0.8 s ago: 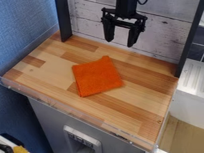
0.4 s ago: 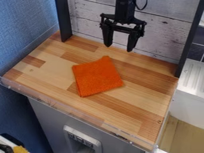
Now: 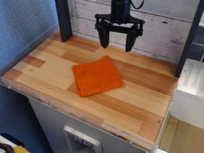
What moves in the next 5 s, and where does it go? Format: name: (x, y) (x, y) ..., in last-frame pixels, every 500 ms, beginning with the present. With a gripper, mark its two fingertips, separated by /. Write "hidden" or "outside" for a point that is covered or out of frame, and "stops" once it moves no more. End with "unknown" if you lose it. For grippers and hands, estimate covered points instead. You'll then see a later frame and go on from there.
orange folded cloth: (97, 77) (97, 77) (97, 77) (97, 77) (97, 77) (97, 77) (98, 79) (94, 82) (92, 82) (88, 81) (86, 80)
black robot gripper: (105, 48)/(127, 52) (99, 50)/(123, 53) (95, 50)/(115, 51) (100, 60)/(107, 61) (101, 68)/(105, 69) (101, 76)/(105, 76) (102, 82)/(106, 82) (98, 86)/(102, 87) (96, 87)/(100, 88) (90, 84)/(94, 85) (87, 82)/(90, 83)

